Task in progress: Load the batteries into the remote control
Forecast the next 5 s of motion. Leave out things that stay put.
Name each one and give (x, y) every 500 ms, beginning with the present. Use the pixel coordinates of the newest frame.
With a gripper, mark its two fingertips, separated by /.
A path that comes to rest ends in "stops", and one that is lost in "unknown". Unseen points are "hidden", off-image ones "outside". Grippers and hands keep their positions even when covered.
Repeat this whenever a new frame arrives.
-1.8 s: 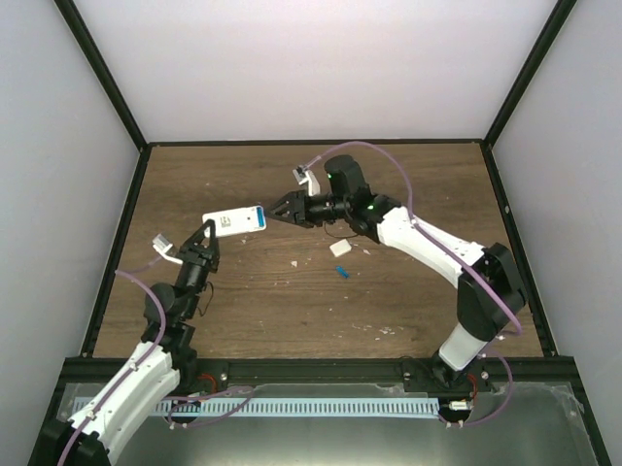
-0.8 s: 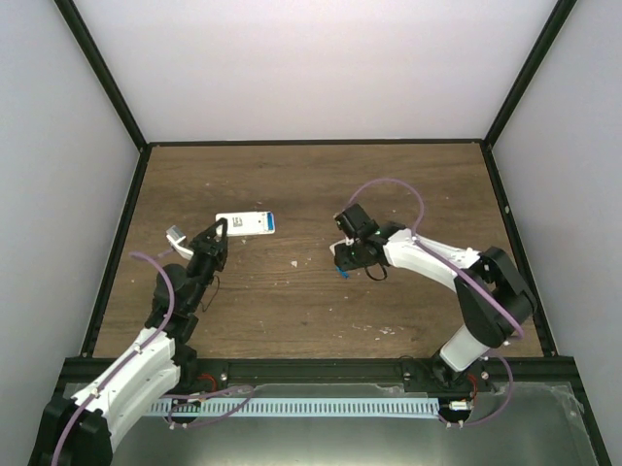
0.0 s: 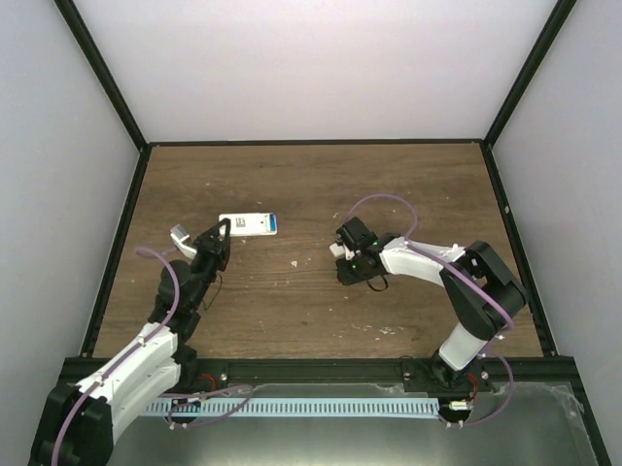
white remote control: (248, 224) (249, 224) (257, 228) (269, 232) (275, 231) (273, 231) (273, 230) (273, 230) (270, 229) (259, 228) (260, 232)
blue battery: (272, 222) (273, 222) (281, 228) (292, 233) (296, 232) (295, 231) (295, 231) (296, 231) (294, 228) (283, 223) (283, 228)
blue battery: hidden hidden (303, 228) (299, 230) (294, 231) (293, 231) (293, 230) (293, 231) (290, 229) (279, 225) (279, 229)
robot's left gripper: (230, 223)/(229, 220) (230, 222)/(229, 220) (238, 224)/(238, 221) (252, 227)/(253, 225) (261, 229)/(261, 227) (255, 226)/(255, 224) (255, 227)/(256, 225) (255, 227)/(255, 225) (255, 227)/(255, 224) (239, 226)/(238, 223) (243, 237)/(242, 234)
robot's right gripper: (341, 276)/(352, 273) (345, 275)/(347, 274) (319, 243)/(321, 242) (300, 234)/(301, 234) (299, 241)/(301, 241) (298, 236)/(299, 236) (297, 235)/(299, 235) (294, 234)/(299, 235) (287, 219)/(293, 219) (315, 202)/(321, 202) (297, 227)/(305, 229)

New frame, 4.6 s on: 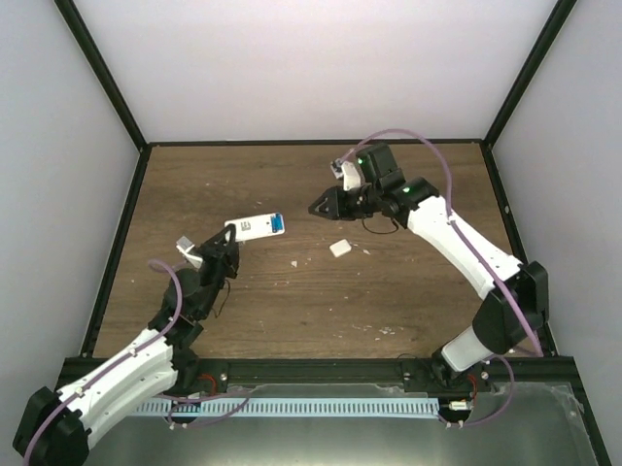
white remote control: (255, 228) (262, 234) (265, 237) (267, 238) (268, 238) (267, 237) (266, 235) (267, 234) (267, 231) stops
blue battery: (279, 222) (285, 230) (289, 233) (291, 234) (293, 235) (291, 233) (291, 232) (291, 230) (291, 228) stops
blue battery: (274, 224) (280, 230) (285, 234) (287, 235) (289, 235) (287, 233) (287, 232) (287, 230) (287, 228) stops
robot's left gripper: (237, 229)/(235, 226) (244, 238)/(243, 234) (248, 238)/(247, 234) (250, 238)/(249, 234) (250, 238)/(249, 234) (248, 236)/(247, 233) (248, 236)/(247, 232) (249, 235)/(247, 231) (249, 233)/(247, 229) stops
robot's right gripper: (312, 210)/(319, 210) (294, 227)/(303, 230) (289, 235)/(298, 240) (282, 240)/(293, 245) (280, 239)/(289, 243) (280, 237)/(288, 241) (280, 233)/(288, 237) (281, 234)/(288, 238) (282, 232)/(287, 235) (282, 231)/(285, 233) (287, 231)/(292, 236)

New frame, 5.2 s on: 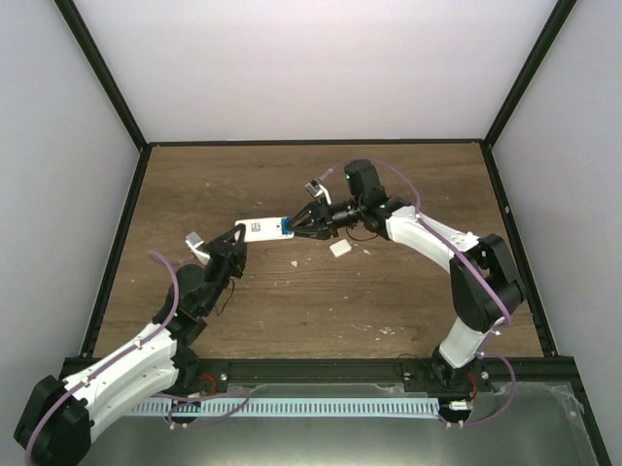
white remote control: (264, 229) (266, 228) (267, 227) (268, 227) (268, 227) (266, 227) (264, 229) (260, 236) (268, 244) (280, 255) (285, 258)
blue battery: (289, 226) (290, 225) (291, 224) (292, 225) (293, 225) (291, 226) (289, 228) (284, 236) (289, 251) (298, 265) (302, 271)
blue battery: (285, 226) (285, 225) (286, 225) (288, 225) (288, 226) (287, 226) (285, 228) (279, 236) (285, 249) (295, 263) (299, 268)
robot's left gripper: (246, 229)/(245, 226) (248, 228)/(246, 225) (249, 226)/(248, 223) (249, 225)/(248, 222) (250, 225)/(250, 223) (248, 225)/(247, 223) (246, 226)/(245, 224) (240, 234)/(240, 231) (252, 235)/(254, 232) (266, 243)/(268, 241) (273, 248)/(275, 246)
robot's right gripper: (288, 228)/(292, 233) (288, 227)/(291, 232) (289, 228)/(290, 229) (288, 226)/(291, 229) (287, 224)/(289, 227) (287, 224)/(288, 226) (294, 220)/(299, 225) (333, 220)/(348, 220) (340, 242)/(363, 235) (333, 253)/(354, 243) (335, 254)/(352, 244)

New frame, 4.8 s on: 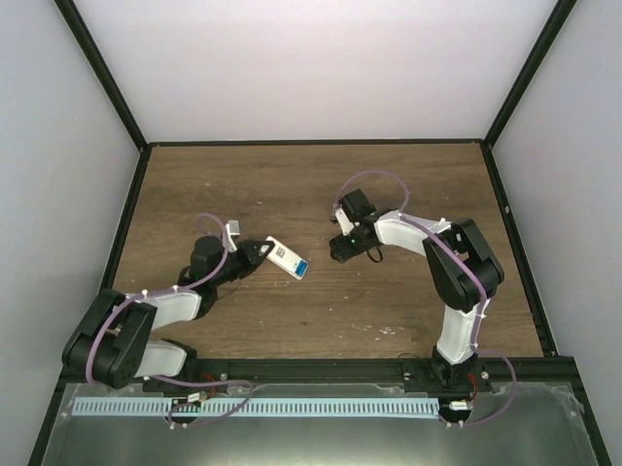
white battery cover: hidden (336, 249) (327, 253) (304, 266) (303, 268) (303, 269) (302, 270) (301, 270) (301, 271) (301, 273) (298, 275)
robot's right gripper: (334, 255)/(354, 244) (336, 253)/(349, 245) (328, 258)/(340, 250) (305, 272)/(314, 260) (304, 274)/(311, 262) (304, 275)/(312, 262) (304, 277)/(311, 264) (302, 277)/(309, 264) stops

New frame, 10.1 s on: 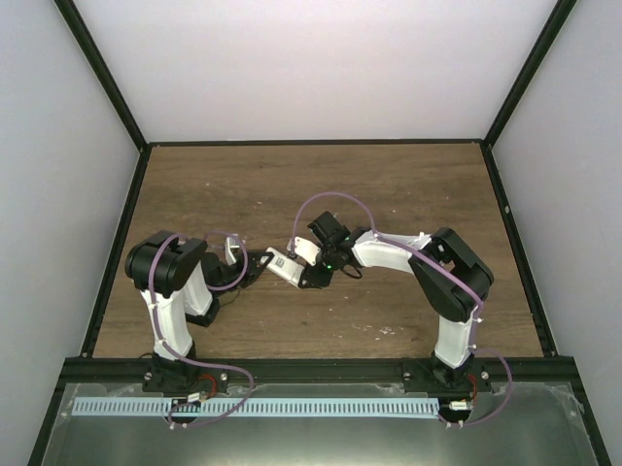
robot's right gripper: (300, 284)/(306, 269) (300, 285)/(306, 268) (300, 284)/(307, 266) (301, 282)/(307, 268) (298, 277)/(305, 264) (297, 279)/(304, 266) (295, 281)/(303, 268) (295, 282)/(303, 268) (292, 282)/(301, 268) (290, 282)/(300, 265) (299, 268)/(310, 251)

